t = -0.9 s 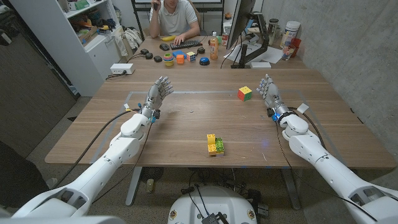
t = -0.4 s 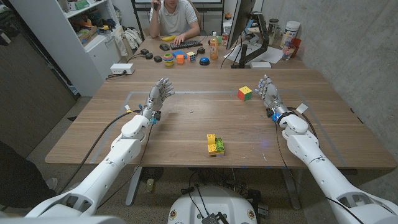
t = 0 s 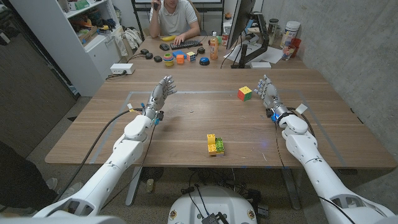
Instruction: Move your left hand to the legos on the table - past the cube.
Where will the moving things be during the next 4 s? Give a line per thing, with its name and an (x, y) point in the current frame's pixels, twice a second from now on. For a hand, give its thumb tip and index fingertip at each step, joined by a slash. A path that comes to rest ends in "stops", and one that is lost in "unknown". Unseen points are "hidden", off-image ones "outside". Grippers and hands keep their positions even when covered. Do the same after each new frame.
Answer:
left robot hand: (177, 91)/(171, 77) (187, 87)/(187, 72) (203, 89)/(208, 75) (220, 93)/(223, 84) (232, 105)/(236, 96) (237, 122)/(242, 112) (238, 136)/(243, 125) (238, 144)/(243, 134) (237, 146)/(242, 136)

